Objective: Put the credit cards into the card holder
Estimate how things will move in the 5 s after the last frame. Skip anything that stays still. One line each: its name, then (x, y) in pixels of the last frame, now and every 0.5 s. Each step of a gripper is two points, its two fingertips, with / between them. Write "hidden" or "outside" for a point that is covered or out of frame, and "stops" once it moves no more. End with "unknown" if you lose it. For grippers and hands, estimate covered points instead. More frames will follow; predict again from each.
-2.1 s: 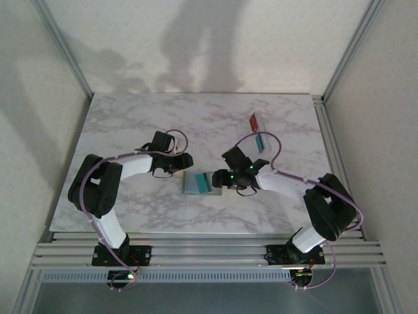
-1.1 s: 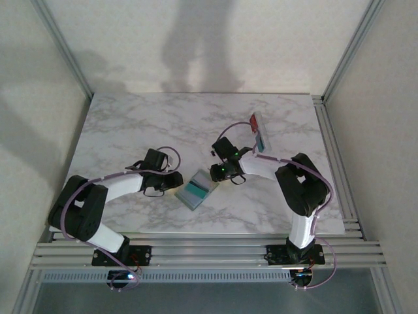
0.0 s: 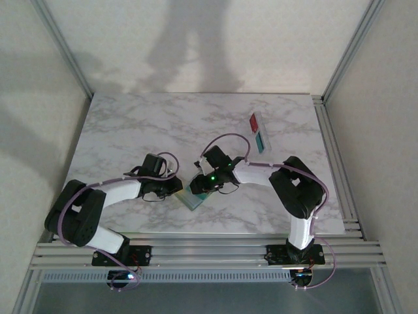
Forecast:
robot's right gripper: (192, 192)/(199, 191) (193, 192)/(201, 190) (187, 190)/(196, 189) (191, 187)/(200, 186) (186, 189)/(195, 188) (190, 188)/(200, 187) (197, 186)/(209, 181) (202, 190)/(213, 182) (203, 189)/(213, 181) (203, 181)/(216, 174) (205, 174)/(211, 171)

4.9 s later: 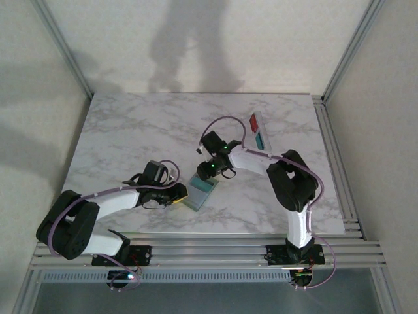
red credit card: (253, 123) (253, 123) hidden hidden hidden (255, 123) (258, 123) hidden hidden (238, 117) (222, 125)
robot's left gripper: (183, 197)/(187, 194) (181, 179)/(185, 177) (177, 166)/(181, 164) (159, 154)/(170, 150) (156, 160)/(168, 156) (155, 168)/(166, 165) (154, 169)/(166, 165) (154, 170)/(165, 167) (162, 170)/(172, 167) (172, 150)/(181, 146) (188, 135)/(191, 130)
robot's right gripper: (203, 175)/(212, 170) (215, 187)/(215, 187) (214, 196)/(222, 195) (240, 132)/(251, 133) (251, 125)/(265, 122) (256, 124)/(268, 119) (262, 118)/(268, 115) (263, 117)/(264, 117) (261, 121)/(261, 121) (255, 115)/(255, 115) (227, 132)/(227, 132)

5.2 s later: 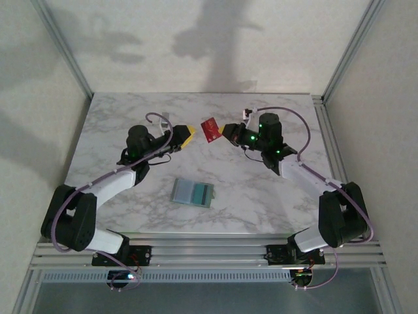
red credit card: (211, 130) (203, 128) (198, 132) (198, 141) (201, 155) (201, 161) (201, 162) (202, 164) (202, 165) (203, 168) (201, 186)
robot's left gripper: (192, 135)/(194, 131) (195, 133)/(196, 131) (196, 135)/(197, 132) (196, 135)/(196, 135) (201, 156)/(201, 156) (202, 161)/(202, 161) (201, 162)/(201, 161) (203, 164)/(203, 164) (203, 165)/(203, 165) (192, 166)/(198, 163) (174, 181)/(183, 177)
robot's right gripper: (220, 131)/(220, 131) (209, 130)/(209, 130) (206, 133)/(206, 133) (203, 138)/(207, 143) (205, 159)/(208, 160) (206, 160)/(207, 161) (205, 161)/(206, 162) (204, 166)/(205, 167) (206, 166)/(206, 167) (207, 170)/(207, 170) (204, 186)/(204, 186)

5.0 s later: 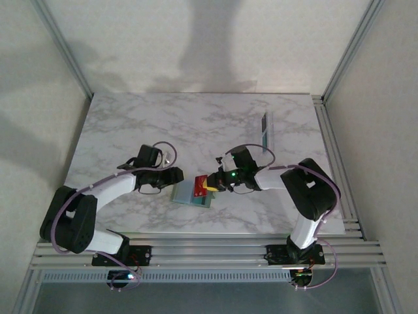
red credit card: (201, 186) (199, 190) (199, 191) (200, 194) (199, 193) (198, 193) (197, 192) (197, 189) (196, 190) (196, 191) (193, 192)
robot's left gripper: (174, 181)/(182, 178) (173, 189)/(178, 187) (175, 187)/(178, 186) (174, 188)/(176, 187) (174, 188)/(176, 187) (174, 188)/(176, 187) (175, 188)/(176, 187) (175, 188)/(175, 188) (175, 188)/(176, 188) (176, 191)/(176, 191) (176, 192)/(176, 192)
robot's right gripper: (204, 186)/(204, 186) (202, 190)/(202, 190) (201, 192)/(201, 192) (203, 194)/(203, 194) (202, 194)/(202, 194) (201, 195)/(201, 195) (200, 192)/(200, 192) (199, 188)/(199, 189) (197, 188)/(199, 189) (200, 193)/(200, 193) (195, 191)/(196, 192)

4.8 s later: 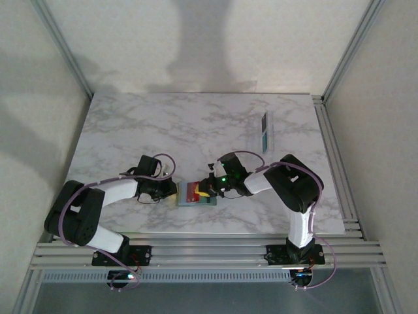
green card holder: (197, 194) (197, 194) (197, 194) (197, 194) (197, 194) (197, 194) (197, 194) (195, 194) (193, 194) (191, 194) (186, 194)
red credit card: (193, 192) (193, 192) (192, 193) (191, 193) (190, 193) (189, 193) (187, 193) (186, 193) (185, 193) (182, 192) (181, 192)
robot's left gripper: (176, 192)/(177, 192) (176, 192)/(176, 192) (176, 192)/(176, 192) (176, 192)/(176, 192) (176, 192)/(176, 192) (176, 192)/(176, 192) (176, 191)/(176, 191) (174, 191)/(174, 191) (168, 190)/(175, 187) (171, 192)/(178, 188) (176, 179)/(182, 176)
robot's right gripper: (196, 192)/(196, 192) (196, 192)/(200, 194) (199, 196)/(201, 197) (192, 196)/(194, 197) (195, 194)/(200, 196) (195, 195)/(198, 196) (192, 195)/(195, 195) (200, 189)/(207, 189) (210, 196)/(220, 195) (214, 196)/(214, 196) (201, 197)/(201, 197)

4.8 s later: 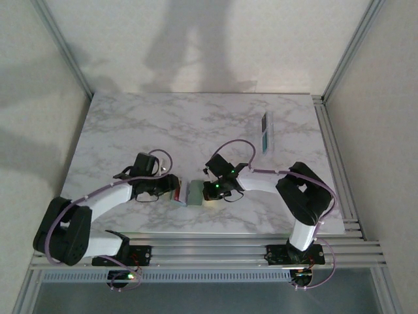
red credit card: (177, 190) (187, 194) hidden hidden hidden hidden hidden hidden hidden hidden hidden
robot's left gripper: (173, 187)/(179, 185) (184, 184)/(190, 181) (184, 186)/(188, 184) (183, 187)/(185, 186) (183, 187)/(184, 186) (179, 189)/(180, 188) (184, 192)/(185, 192) (180, 194)/(181, 193) stops
robot's right gripper: (206, 198)/(206, 198) (199, 196)/(202, 196) (202, 192)/(206, 192) (194, 187)/(201, 187) (198, 187)/(200, 187) (200, 188)/(200, 188) (192, 187)/(192, 187) (192, 189)/(193, 189) (191, 190)/(191, 190) stops

